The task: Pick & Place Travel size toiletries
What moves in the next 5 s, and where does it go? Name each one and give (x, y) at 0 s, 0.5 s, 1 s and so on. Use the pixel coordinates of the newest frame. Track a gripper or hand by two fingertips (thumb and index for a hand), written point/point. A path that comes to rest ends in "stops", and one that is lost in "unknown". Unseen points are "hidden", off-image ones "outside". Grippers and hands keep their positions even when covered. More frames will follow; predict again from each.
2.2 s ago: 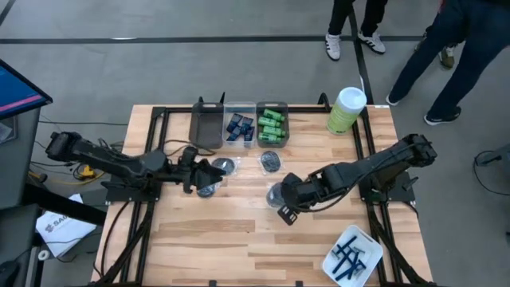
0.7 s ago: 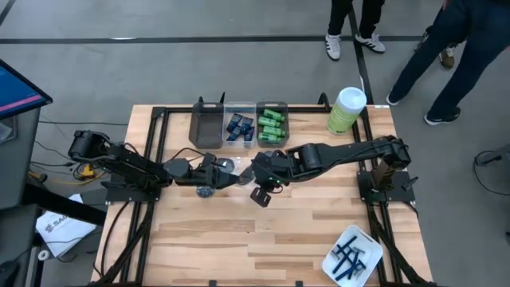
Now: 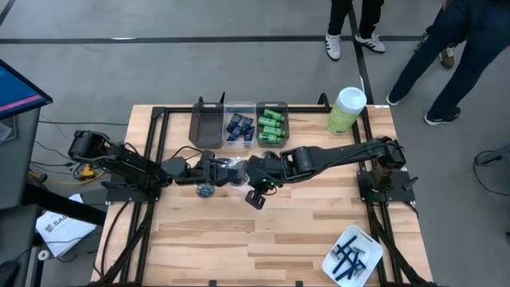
black shower cap in clear wrapper: (238, 173) (235, 171) (229, 162) (209, 131) stops
robot's left gripper: (241, 176)/(239, 172) (240, 175)/(239, 174) (236, 164)/(235, 164) (211, 127)/(211, 127) (204, 120)/(206, 121) (199, 115)/(211, 121) (196, 111)/(206, 117) (209, 130)/(216, 139) (212, 137)/(219, 146) (215, 148)/(220, 158) (211, 177)/(216, 188)
robot's right gripper: (249, 183)/(249, 183) (246, 182)/(246, 182) (254, 182)/(257, 171) (285, 160)/(292, 149) (286, 158)/(294, 147) (287, 160)/(297, 148) (287, 163)/(297, 151) (292, 175)/(302, 163) (292, 172)/(301, 160) (290, 169)/(299, 156) (290, 164)/(299, 152)

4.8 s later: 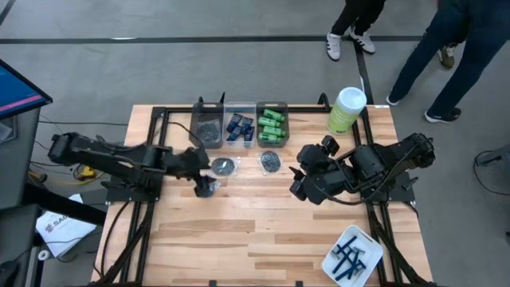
black shower cap in clear wrapper: (206, 187) (206, 187) (206, 187) (206, 187) (206, 187) (206, 187) (205, 186) (204, 185) (210, 176) (221, 162) (209, 126)
hand on the right: outside outside outside outside (423, 5)/(418, 18) (447, 14)/(440, 27) (451, 20)/(444, 32) (449, 23)/(443, 34) stops
robot's left gripper: (211, 167)/(216, 178) (206, 181)/(212, 192) (197, 178)/(205, 186) (193, 175)/(202, 183) (193, 175)/(202, 183) (188, 178)/(199, 185) (190, 183)/(201, 188) (195, 186)/(198, 187) (200, 188)/(200, 188) (213, 166)/(213, 166) (201, 130)/(202, 130)

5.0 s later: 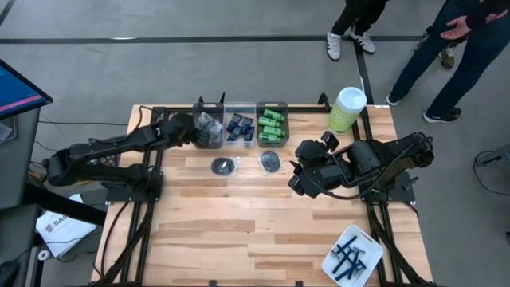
black shower cap in clear wrapper: (270, 162) (270, 162) (270, 162) (270, 162) (269, 162) (265, 163) (257, 165) (253, 162) (253, 162) (252, 163) (247, 156)
hand on the right: (447, 24)/(441, 34) (446, 24)/(440, 34) (447, 24)/(441, 34) (447, 24)/(441, 34) (447, 25)/(441, 35) (447, 25)/(441, 35) (447, 25)/(441, 36) (455, 28)/(451, 38) (461, 31)/(458, 40) (462, 36)/(458, 46) (455, 36)/(450, 46)
robot's left gripper: (201, 130)/(202, 130) (200, 124)/(210, 127) (198, 119)/(204, 124) (200, 121)/(205, 126) (200, 121)/(205, 125) (200, 121)/(205, 125) (204, 127)/(209, 131) (233, 154)/(236, 157) (245, 166)/(249, 168) (246, 161)/(249, 162) (247, 162)/(247, 162)
robot's right gripper: (291, 161)/(298, 151) (289, 155)/(300, 145) (277, 163)/(287, 158) (276, 158)/(286, 154) (272, 169)/(281, 164) (276, 169)/(276, 169) (267, 166)/(267, 166) (264, 160)/(264, 160) (263, 162)/(263, 162) (263, 163)/(263, 163) (259, 163)/(261, 161)

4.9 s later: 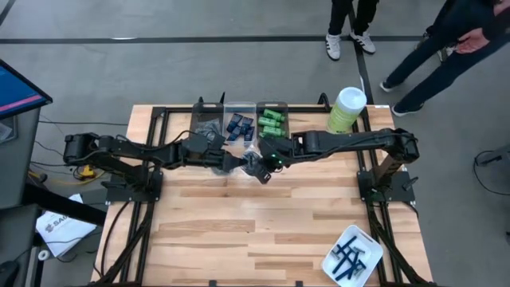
black shower cap in clear wrapper: (252, 163) (228, 131) (208, 132) stops
black shower cap in clear wrapper: (223, 167) (223, 167) (223, 167) (223, 167) (223, 167) (223, 167) (223, 166) (217, 148) (210, 127) stops
hand on the right: (459, 39)/(454, 49) (440, 25)/(435, 34) (430, 17)/(424, 26) (437, 17)/(431, 26) (441, 17)/(438, 26) (441, 15)/(437, 25) (443, 16)/(439, 25) (443, 16)/(440, 25) (442, 15)/(439, 25) (441, 13)/(437, 23) (439, 12)/(435, 21)
robot's left gripper: (247, 162)/(248, 163) (223, 132)/(224, 132) (200, 112)/(206, 114) (217, 130)/(226, 141) (230, 163)/(232, 178) (229, 168)/(232, 180) (230, 172)/(230, 172) (233, 164)/(233, 164) (209, 117)/(209, 117) (211, 114)/(211, 114) (213, 117)/(216, 119)
robot's right gripper: (259, 163)/(259, 162) (267, 156)/(274, 148) (270, 157)/(277, 149) (272, 170)/(278, 161) (273, 177)/(279, 167) (274, 179)/(280, 169) (293, 164)/(294, 162) (344, 140)/(344, 140) (334, 154)/(334, 154) (325, 163)/(325, 163) (319, 163)/(319, 163)

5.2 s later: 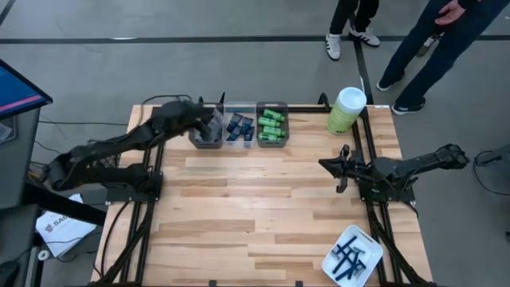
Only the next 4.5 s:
hand on the right: (439, 12)/(435, 21) (434, 9)/(430, 18) (430, 6)/(424, 14) (421, 1)/(420, 5) (420, 0)/(420, 4) (419, 0)/(419, 4) (418, 1)/(418, 5) (420, 4)/(418, 8) stops
robot's left gripper: (210, 111)/(215, 116) (178, 123)/(178, 123) (193, 166)/(193, 166) (194, 189)/(194, 189) (196, 190)/(196, 190) stops

